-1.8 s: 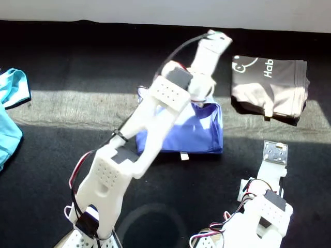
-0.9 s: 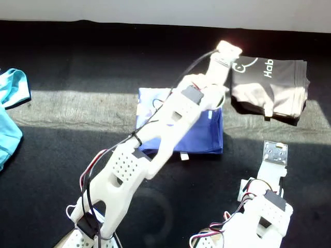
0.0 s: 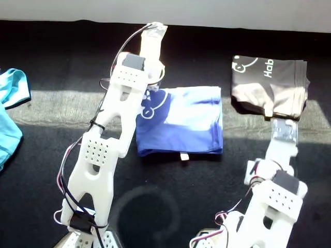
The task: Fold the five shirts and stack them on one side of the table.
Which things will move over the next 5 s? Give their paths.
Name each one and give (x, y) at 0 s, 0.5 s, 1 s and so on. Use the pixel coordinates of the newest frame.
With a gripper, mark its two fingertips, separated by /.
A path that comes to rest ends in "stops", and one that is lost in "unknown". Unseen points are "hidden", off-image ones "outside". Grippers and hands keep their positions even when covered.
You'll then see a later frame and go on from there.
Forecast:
left gripper: (147, 101)/(135, 98) (145, 101)/(139, 99) (131, 102)/(126, 101) (126, 101)/(116, 99) (128, 115)/(120, 112) (138, 136)/(132, 133) (142, 146)/(136, 143) (142, 144)/(136, 141) (120, 128)/(113, 126) (110, 122)/(103, 120) (110, 122)/(103, 121)
right gripper: (251, 183)/(263, 187) (223, 168)/(235, 167) (218, 180)/(229, 179) (224, 169)/(236, 168) (226, 130)/(241, 130) (214, 99)/(231, 98) (211, 94)/(227, 94) (219, 85)/(235, 85) (207, 101)/(224, 100) (204, 113)/(218, 111) (208, 115)/(216, 114)

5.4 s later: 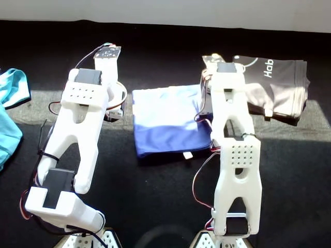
folded blue shirt: (177, 119) (198, 87) (237, 73) (256, 71) (261, 77) (266, 82) (266, 82) (266, 83) (270, 82) stops
left gripper: (110, 122)/(103, 121) (110, 122)/(103, 121) (110, 128)/(103, 126) stops
right gripper: (209, 114)/(215, 114) (220, 78)/(226, 78) (252, 66)/(258, 67) (271, 68)/(277, 70) (280, 80)/(286, 82) (290, 92)/(295, 94) (285, 86)/(295, 89) (272, 86)/(283, 88) (267, 92)/(276, 94) (288, 88)/(296, 90) (296, 78)/(304, 81)

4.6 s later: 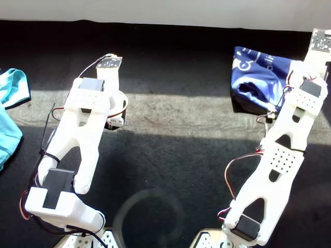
left gripper: (110, 131)/(103, 129) (110, 131)/(103, 129) (110, 131)/(103, 129) (109, 131)/(102, 129) (104, 130)/(97, 128) (101, 129)/(95, 128) stops
right gripper: (291, 86)/(299, 88) (294, 78)/(301, 81) (285, 80)/(292, 83) (288, 86)/(295, 89) (280, 92)/(287, 95) (294, 85)/(301, 88) (294, 90)/(301, 93) (304, 93)/(311, 97) (304, 75)/(311, 79) (258, 81)/(265, 83) (249, 90)/(256, 92)

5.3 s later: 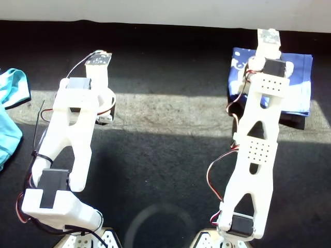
turquoise shirt: (6, 117) (6, 117) (6, 117) (6, 117) (6, 117) (6, 116) (7, 116) (27, 116) (98, 110) (126, 119) (127, 118)
left gripper: (102, 126)/(95, 124) (102, 125)/(95, 123) (102, 125)/(95, 123) (102, 125)/(95, 123) (48, 122)/(34, 124) (27, 131)/(17, 135) (16, 131)/(8, 137) (51, 104)/(46, 106) (124, 100)/(119, 99) (156, 96)/(128, 91) (109, 105)/(88, 106)
right gripper: (244, 96)/(251, 97) (246, 104)/(253, 105) (250, 86)/(258, 87) (245, 101)/(252, 102) (238, 78)/(247, 79) (224, 115)/(234, 114) (216, 148)/(225, 147) (224, 162)/(233, 163) (226, 171)/(235, 173) (227, 174)/(235, 175) (203, 144)/(213, 142)

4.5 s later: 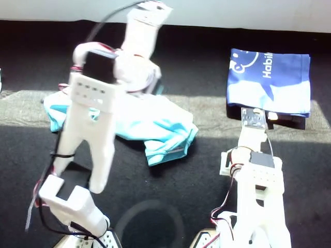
turquoise shirt: (126, 119) (127, 118) (127, 118) (124, 120) (127, 129) (138, 141) (136, 147) (131, 151) (129, 150) (130, 150) (144, 133)
left gripper: (156, 96)/(128, 91) (109, 105)/(88, 106) (67, 117)/(53, 120) (43, 124)/(33, 128) (55, 112)/(43, 116) (93, 97)/(77, 99) (84, 117)/(70, 118) (46, 127)/(34, 132) (42, 127)/(29, 132) (67, 115)/(52, 117) (74, 114)/(58, 116)
right gripper: (227, 174)/(235, 175) (203, 144)/(213, 142) (179, 126)/(191, 122) (164, 134)/(175, 129) (169, 153)/(175, 150) (178, 174)/(185, 170) (186, 182)/(195, 177) (189, 167)/(201, 161) (176, 156)/(185, 152) (175, 144)/(180, 141) (201, 90)/(207, 88)

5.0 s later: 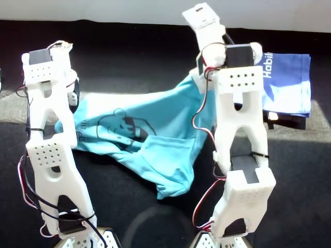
turquoise shirt: (144, 133) (143, 138) (143, 143) (144, 149) (140, 155) (137, 161) (137, 161) (138, 162) (139, 162) (139, 159) (136, 141)
left gripper: (74, 114)/(58, 116) (89, 104)/(71, 106) (100, 100)/(81, 102) (92, 123)/(78, 123) (80, 138)/(63, 140) (78, 147)/(58, 150) (93, 148)/(74, 149) (97, 150)/(79, 149) (98, 147)/(86, 146) (94, 138)/(88, 138) (85, 97)/(80, 98)
right gripper: (201, 90)/(207, 88) (201, 114)/(207, 112) (203, 138)/(209, 136) (210, 155)/(216, 153) (210, 164)/(216, 162) (210, 171)/(216, 169) (210, 171)/(216, 169) (210, 171)/(216, 169) (210, 171)/(216, 169) (209, 166)/(215, 164) (210, 130)/(216, 128)

